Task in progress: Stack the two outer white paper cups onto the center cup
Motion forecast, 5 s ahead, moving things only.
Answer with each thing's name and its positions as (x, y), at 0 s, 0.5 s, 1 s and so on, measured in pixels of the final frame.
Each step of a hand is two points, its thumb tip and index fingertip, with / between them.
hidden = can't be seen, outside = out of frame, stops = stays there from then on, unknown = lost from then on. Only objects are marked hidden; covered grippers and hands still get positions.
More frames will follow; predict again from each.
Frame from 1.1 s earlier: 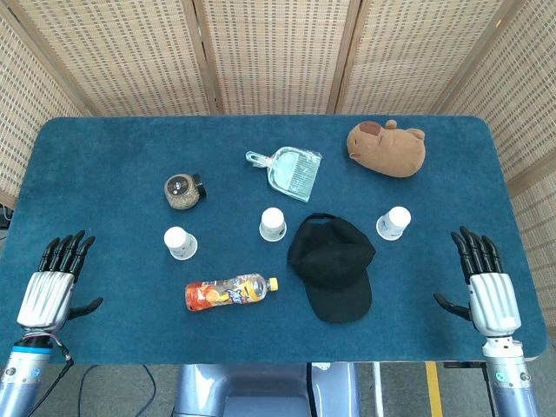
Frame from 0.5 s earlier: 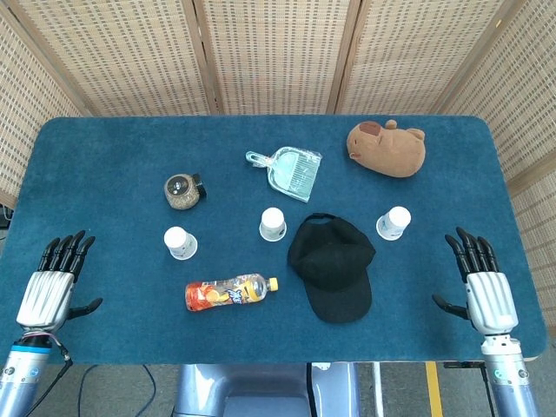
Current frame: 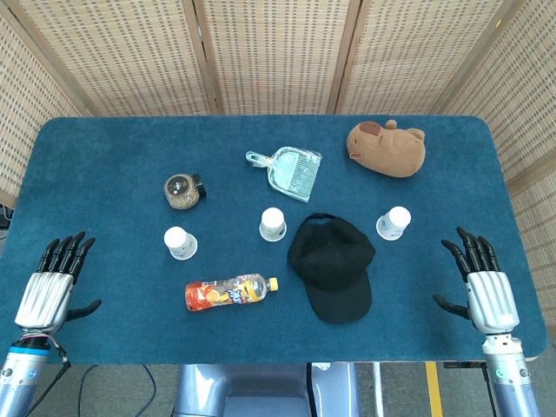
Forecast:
white paper cup: (394, 223) (394, 223) (394, 223) (394, 223) (394, 223) (392, 222) (384, 213) (354, 202) (309, 206) (286, 212) (277, 217)
right robot hand: (434, 295)/(441, 241) (428, 290)/(434, 239) (413, 253)/(411, 205) (409, 236)/(407, 194) (406, 234)/(402, 199) (400, 230)/(399, 203) (391, 223)/(393, 195) (363, 213)/(365, 183) (318, 216)/(317, 188) (295, 221)/(292, 194) (287, 225)/(282, 198)

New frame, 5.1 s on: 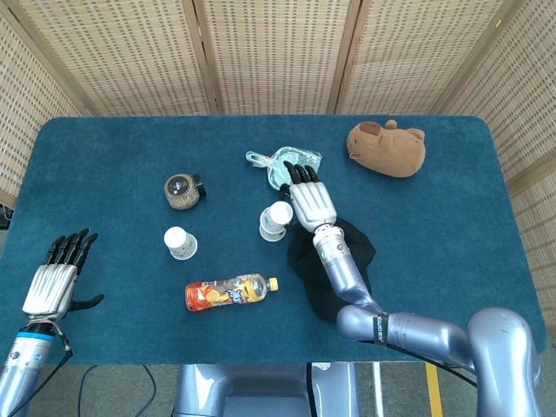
white paper cup: (180, 243) (180, 243) (180, 243) (180, 243) (180, 243) (180, 243) (180, 245) (188, 239) (207, 225) (252, 210) (265, 215)
left robot hand: (103, 295)/(97, 233) (103, 295)/(98, 234) (107, 298)/(103, 237) (117, 293)/(116, 233) (139, 269)/(144, 220) (163, 255)/(174, 219) (173, 255)/(183, 225) (183, 250)/(191, 224) (199, 237)/(209, 211) (245, 223)/(255, 196) (256, 227)/(268, 191)
right robot hand: (286, 226)/(281, 199) (309, 223)/(301, 186) (370, 240)/(367, 192) (415, 263)/(419, 212) (426, 272)/(434, 221) (429, 270)/(438, 220) (432, 268)/(442, 218) (435, 267)/(447, 217) (438, 265)/(452, 215) (446, 261)/(462, 211) (451, 259)/(469, 210)

